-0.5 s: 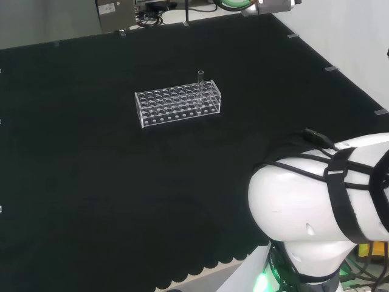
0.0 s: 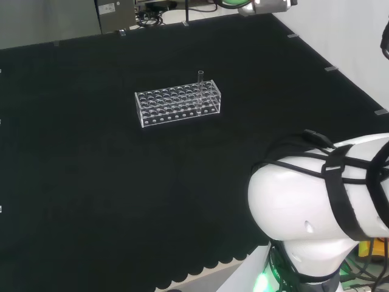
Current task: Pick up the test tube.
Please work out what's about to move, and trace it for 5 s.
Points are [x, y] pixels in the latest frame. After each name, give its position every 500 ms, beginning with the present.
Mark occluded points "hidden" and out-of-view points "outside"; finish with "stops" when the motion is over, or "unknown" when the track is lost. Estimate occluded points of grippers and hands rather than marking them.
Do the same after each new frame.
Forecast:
robot's hand: outside outside outside outside [202, 14] [200, 40] [203, 56] [206, 69] [205, 79] [206, 84] [204, 84]

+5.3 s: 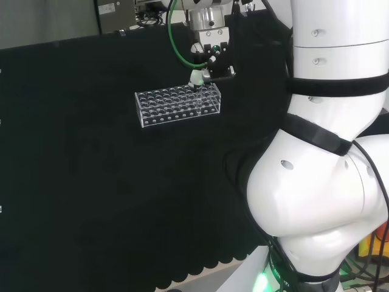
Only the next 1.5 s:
clear glass test tube: [200, 92] [200, 88] [199, 84] [199, 80]
robot's hand: [202, 85] [195, 83] [202, 78] [201, 70]

